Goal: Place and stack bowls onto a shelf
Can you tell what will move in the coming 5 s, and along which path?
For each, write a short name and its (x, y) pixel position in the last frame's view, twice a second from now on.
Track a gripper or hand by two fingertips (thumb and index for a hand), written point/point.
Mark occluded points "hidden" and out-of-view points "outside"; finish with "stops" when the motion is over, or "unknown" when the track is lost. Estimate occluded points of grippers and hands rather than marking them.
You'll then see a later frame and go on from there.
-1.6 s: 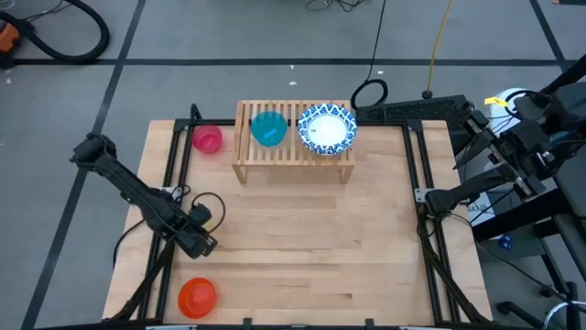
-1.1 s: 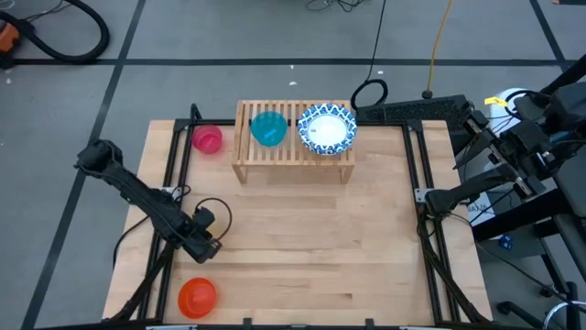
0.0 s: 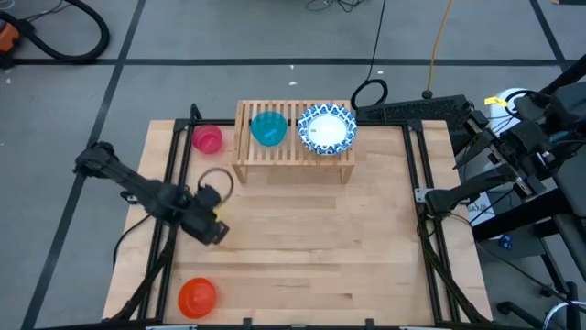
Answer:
green bowl: (202, 214) (226, 172) (251, 129) (265, 118) (267, 121) stops
robot's left gripper: (216, 217)/(216, 217) (237, 172)/(237, 173) (259, 134)/(259, 134) (272, 125)/(272, 125) (270, 129)/(270, 130) (272, 129)/(273, 132) (270, 126)/(272, 129) (261, 152)/(262, 153) (262, 170)/(263, 174) (233, 201)/(236, 206) (205, 216)/(210, 218)

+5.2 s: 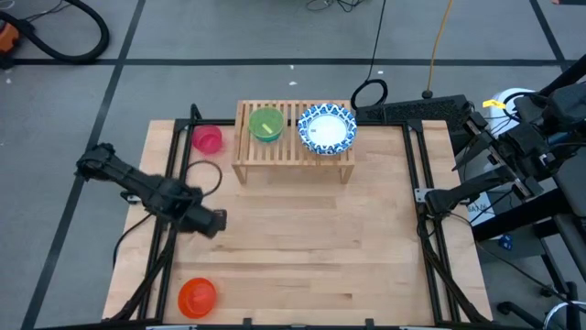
orange bowl: (197, 298) (197, 298) (197, 298) (197, 298) (197, 298) (197, 295) (197, 293) (197, 295) (199, 289) (217, 279) (233, 240)
robot's left gripper: (199, 229)/(205, 229) (214, 258)/(219, 257) (205, 266)/(209, 271) (194, 276)/(195, 282) (194, 278)/(194, 284) (200, 280)/(200, 286) (203, 271)/(203, 277) (204, 271)/(203, 277) (206, 269)/(207, 274) (215, 269)/(215, 269) (223, 214)/(223, 215)

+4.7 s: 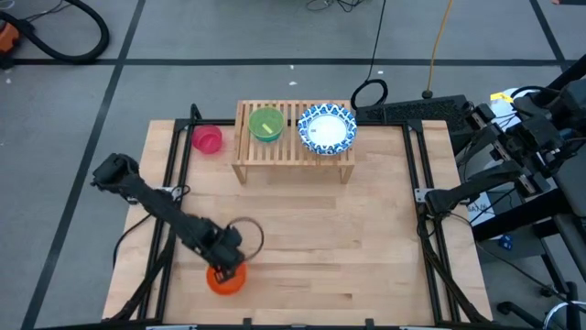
orange bowl: (226, 275) (238, 217) (249, 160) (259, 114) (262, 116) (266, 118) (267, 114) (267, 125) stops
robot's left gripper: (221, 259)/(222, 260) (234, 187)/(234, 187) (235, 124)/(235, 124) (247, 104)/(247, 104) (251, 110)/(251, 110) (256, 114)/(258, 115) (254, 104)/(256, 105) (256, 105)/(258, 106) (238, 90)/(241, 91) (217, 79)/(220, 79) (204, 96)/(207, 96)

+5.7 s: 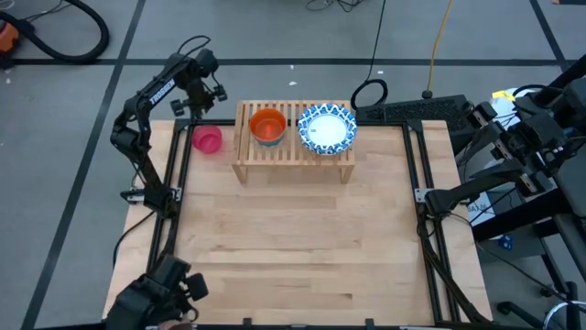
pink bowl: (207, 138) (207, 138) (207, 138) (207, 138) (207, 139) (206, 139) (206, 140) (203, 135) (204, 136) (202, 136) (196, 133)
human hand: (190, 318)/(165, 324) (195, 313)/(170, 320) (200, 310)/(176, 318) (204, 308)/(182, 317) (207, 306)/(183, 316) (207, 308)/(184, 318) (207, 310)/(185, 319) (208, 314)/(187, 322) outside outside outside
robot's left gripper: (201, 114)/(205, 113) (204, 121)/(207, 120) (208, 123)/(211, 121) (210, 125)/(213, 124) (213, 124)/(216, 122) (213, 127)/(216, 125) (212, 127)/(214, 125) (214, 133)/(217, 131) (218, 133)/(218, 133) (217, 130)/(217, 130) (210, 126)/(210, 126)

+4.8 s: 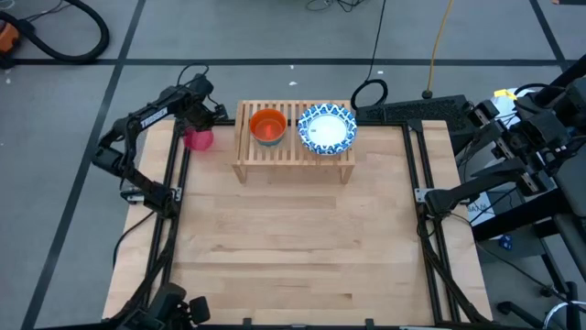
pink bowl: (198, 135) (194, 130) (193, 128) (195, 117) (201, 87) (229, 75) (256, 93) (265, 109) (266, 119) (266, 123) (266, 124)
robot's left gripper: (210, 129)/(210, 129) (207, 125)/(207, 125) (207, 125)/(207, 125) (206, 122)/(206, 122) (210, 94)/(210, 94) (234, 81)/(234, 81) (262, 106)/(262, 106) (269, 125)/(269, 125) (268, 130)/(268, 130) (269, 135)/(270, 135) (271, 136)/(272, 139)
robot's right gripper: (473, 174)/(463, 161) (473, 174)/(463, 161) (473, 175)/(463, 161) (471, 176)/(461, 162) (464, 169)/(456, 155) (460, 165)/(453, 150) stops

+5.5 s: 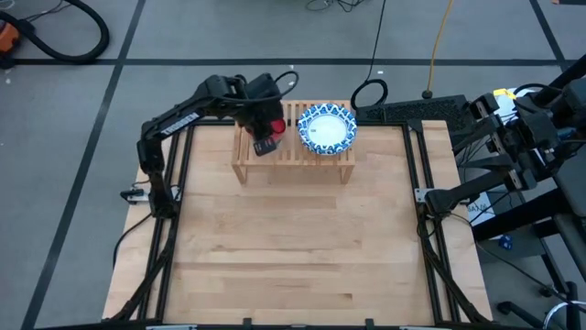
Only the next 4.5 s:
robot's left gripper: (270, 129)/(271, 133) (261, 116)/(263, 120) (214, 110)/(215, 115) (172, 114)/(173, 119) (139, 123)/(140, 129) (124, 139)/(125, 144) (117, 152)/(118, 157) (127, 162)/(127, 167) (147, 167)/(147, 172) (177, 166)/(177, 171)
robot's right gripper: (460, 165)/(453, 150) (461, 165)/(453, 151) (470, 166)/(462, 154) (506, 155)/(496, 143) (528, 149)/(519, 136) (515, 153)/(507, 141) (503, 157)/(496, 145) (500, 159)/(493, 147) (487, 169)/(481, 158) (470, 180)/(464, 169)

